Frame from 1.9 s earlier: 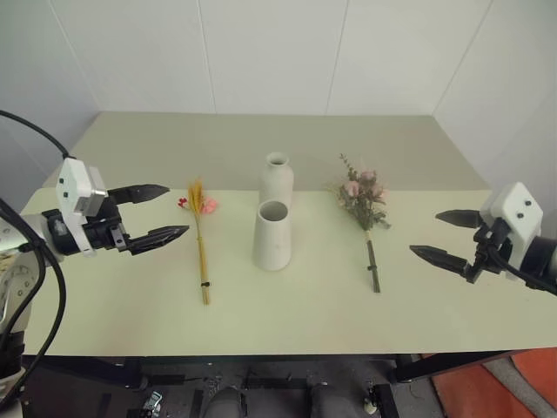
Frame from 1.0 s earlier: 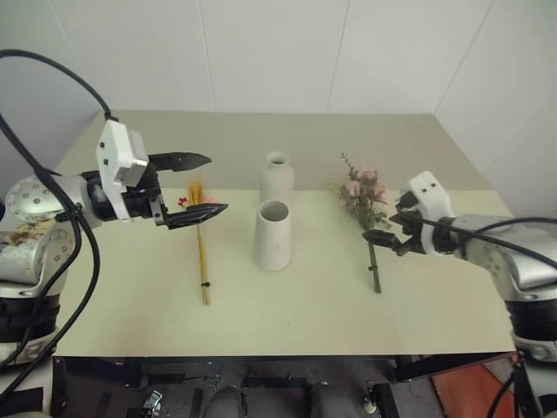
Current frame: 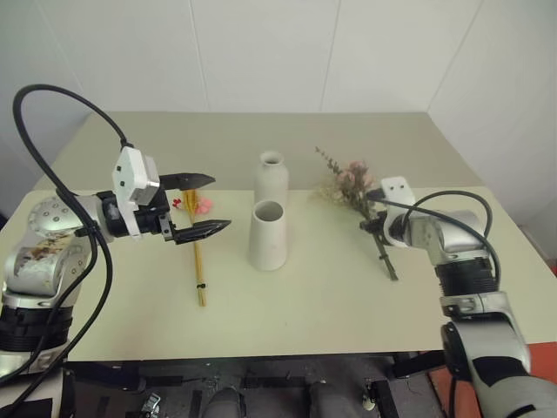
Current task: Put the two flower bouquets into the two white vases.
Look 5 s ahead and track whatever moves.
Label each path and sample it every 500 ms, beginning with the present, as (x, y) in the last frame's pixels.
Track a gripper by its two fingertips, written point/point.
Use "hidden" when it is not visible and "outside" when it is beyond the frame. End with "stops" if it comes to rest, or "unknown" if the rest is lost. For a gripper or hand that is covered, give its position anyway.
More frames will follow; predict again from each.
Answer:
pink rose bouquet: (359, 205) (396, 22) (329, 40) (297, 54) (307, 57) (312, 65) (308, 60) (305, 54) (306, 58) (308, 64) (303, 70)
left gripper: (216, 179)/(231, 221) (199, 166)/(220, 205) (176, 176)/(203, 210) (164, 181)/(196, 212) (160, 186)/(192, 219) (163, 186)/(194, 219) (167, 189)/(198, 221) (171, 191)/(201, 223) stops
right gripper: (372, 222)/(363, 225) (383, 48)/(375, 44) (319, 62)/(312, 58) (285, 80)/(278, 77) (297, 82)/(290, 78) (299, 94)/(292, 92) (295, 88)/(288, 86) (292, 82)/(284, 79) (293, 87)/(286, 84) (296, 93)/(288, 91) (293, 91)/(280, 89)

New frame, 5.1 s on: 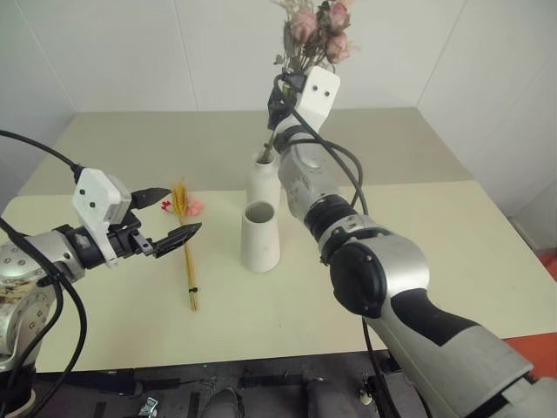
pink rose bouquet: (301, 71) (310, 85) (309, 82) (307, 82) (305, 80) (305, 80) (301, 78) (305, 79) (303, 79) (299, 76) (285, 69)
right gripper: (292, 90)/(278, 88) (300, 68)/(265, 64) (307, 63)/(269, 56) (306, 93)/(271, 84) (304, 121)/(273, 108) (300, 121)/(269, 109) (285, 122)/(277, 118) (282, 122)/(268, 119) (285, 118)/(266, 115) (285, 128)/(276, 123) (279, 134)/(272, 132)

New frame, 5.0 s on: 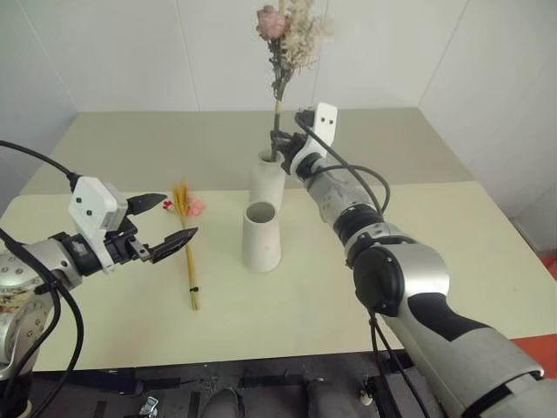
pink rose bouquet: (285, 69) (282, 69) (285, 82) (291, 96) (294, 97) (296, 98) (304, 98) (299, 106) (307, 106) stops
yellow wheat bouquet: (186, 236) (186, 236) (186, 236) (187, 236) (189, 235) (191, 234) (197, 233) (201, 232) (194, 155) (204, 92) (227, 69)
left gripper: (168, 197)/(198, 228) (168, 196)/(199, 227) (168, 196)/(199, 227) (170, 204)/(200, 230) (173, 217)/(201, 233) (176, 231)/(203, 236) (186, 239)/(211, 241) (198, 235)/(207, 236) (187, 176)/(196, 177) (208, 119)/(214, 118) (236, 89)/(242, 87)
right gripper: (279, 134)/(272, 132) (273, 136)/(265, 134) (274, 133)/(262, 130) (291, 139)/(269, 141) (312, 155)/(292, 163) (334, 170)/(316, 185) (331, 189)/(316, 206) (339, 184)/(322, 199) (364, 186)/(349, 203) (393, 191)/(377, 213) (414, 196)/(395, 221)

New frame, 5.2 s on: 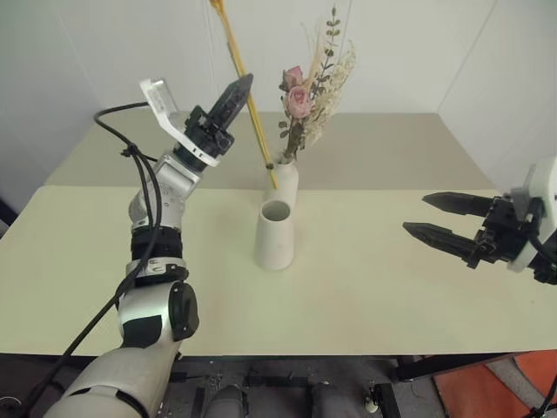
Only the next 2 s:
yellow wheat bouquet: (237, 59) (261, 88) (291, 144) (297, 154) (296, 151)
left gripper: (248, 77)/(253, 74) (268, 118)/(274, 117) (272, 150)/(283, 170) (225, 155)/(243, 184) (178, 157)/(201, 193)
right gripper: (422, 199)/(402, 225) (424, 202)/(404, 227) (425, 204)/(405, 229) (446, 202)/(425, 225) (472, 197)/(450, 218)

